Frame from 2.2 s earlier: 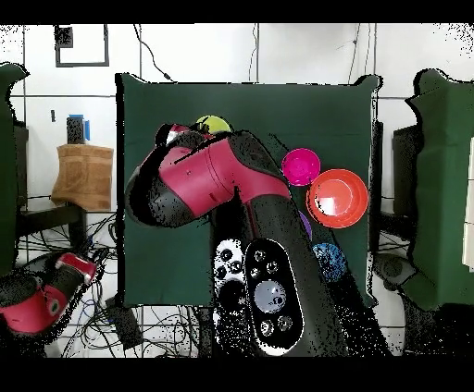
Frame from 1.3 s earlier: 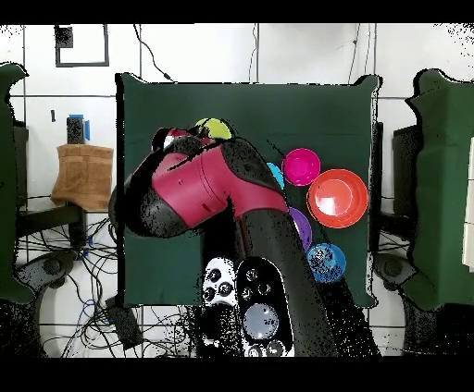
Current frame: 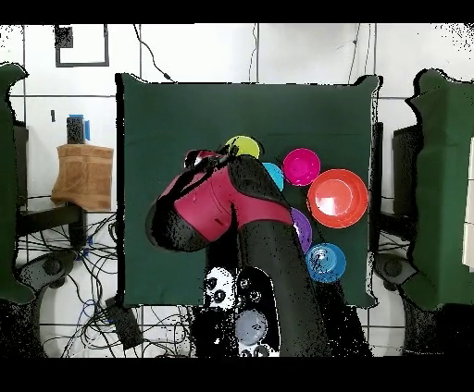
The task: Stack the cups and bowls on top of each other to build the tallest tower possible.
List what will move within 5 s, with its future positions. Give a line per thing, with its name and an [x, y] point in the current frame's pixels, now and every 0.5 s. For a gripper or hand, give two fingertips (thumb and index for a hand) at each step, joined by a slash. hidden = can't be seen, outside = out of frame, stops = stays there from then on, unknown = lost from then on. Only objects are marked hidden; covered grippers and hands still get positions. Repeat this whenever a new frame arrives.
lime green cup: [242, 152] [242, 160] [246, 169] [249, 174] [251, 179] [248, 180] [242, 181] [236, 182] [238, 182] [242, 180] [243, 178]
gripper: [232, 145]/[232, 145] [233, 154]/[233, 154] [237, 163]/[237, 163] [240, 169]/[240, 169] [242, 173]/[242, 173] [238, 174]/[238, 174] [233, 174]/[233, 174] [226, 176]/[226, 176] [229, 176]/[229, 176] [232, 173]/[232, 173] [233, 171]/[233, 171]

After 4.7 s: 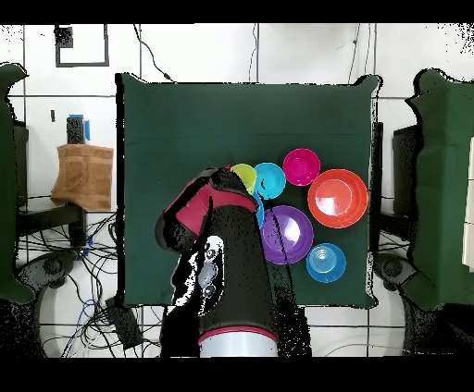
lime green cup: [242, 180] [244, 176] [243, 163] [224, 164] [215, 166] [226, 166] [237, 162] [245, 154] [239, 158] [235, 162] [238, 167]
gripper: [232, 173]/[232, 173] [235, 167]/[235, 167] [236, 153]/[236, 153] [211, 155]/[211, 155] [203, 162]/[203, 162] [215, 161]/[215, 161] [226, 154]/[226, 154] [234, 145]/[234, 145] [225, 152]/[225, 152] [222, 155]/[222, 155] [226, 160]/[226, 160]

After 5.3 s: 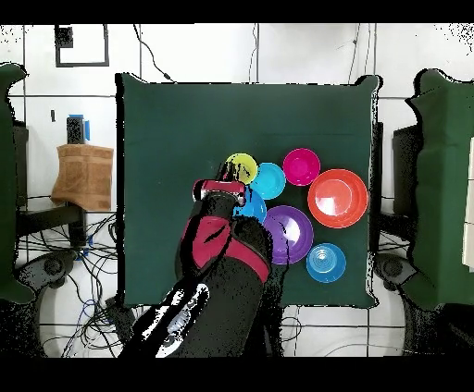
lime green cup: [241, 169] [244, 171] [244, 173] [243, 179] [246, 185] [247, 189] [244, 190] stops
brown towel: [83, 177] [83, 177] [83, 177] [83, 177] [83, 177] [77, 142] [62, 70] hidden hidden hidden hidden
human hand: outside outside outside [27, 95]/[28, 102] [59, 126]/[59, 134] [58, 119]/[54, 124] [30, 70]/[27, 72] outside outside outside outside
gripper: [229, 163]/[229, 163] [233, 165]/[233, 165] [232, 166]/[232, 166] [230, 173]/[230, 173] [233, 181]/[233, 181] [235, 184]/[235, 184] [230, 185]/[230, 185] stops

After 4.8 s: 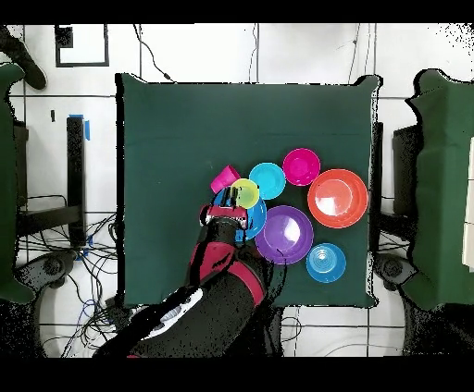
lime green cup: [244, 193] [242, 192] [240, 194] [240, 197] [236, 198] [237, 201] [237, 206] stops
gripper: [232, 188]/[232, 188] [229, 187]/[229, 187] [227, 189]/[227, 189] [227, 193]/[227, 193] [223, 193]/[223, 193] [225, 197]/[225, 197] [223, 202]/[223, 202] [225, 205]/[225, 205] [225, 205]/[225, 205] [220, 204]/[235, 205] [223, 204]/[238, 205]

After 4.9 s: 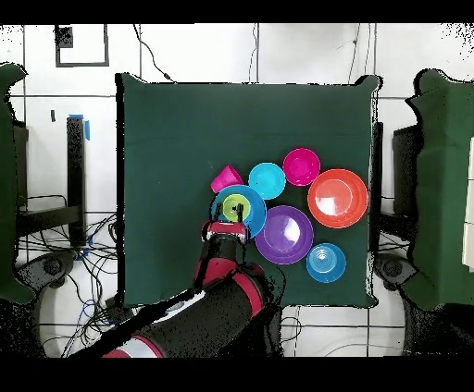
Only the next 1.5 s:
gripper: [223, 204]/[238, 205] [223, 203]/[238, 204] [230, 204]/[230, 204] [229, 201]/[229, 201]

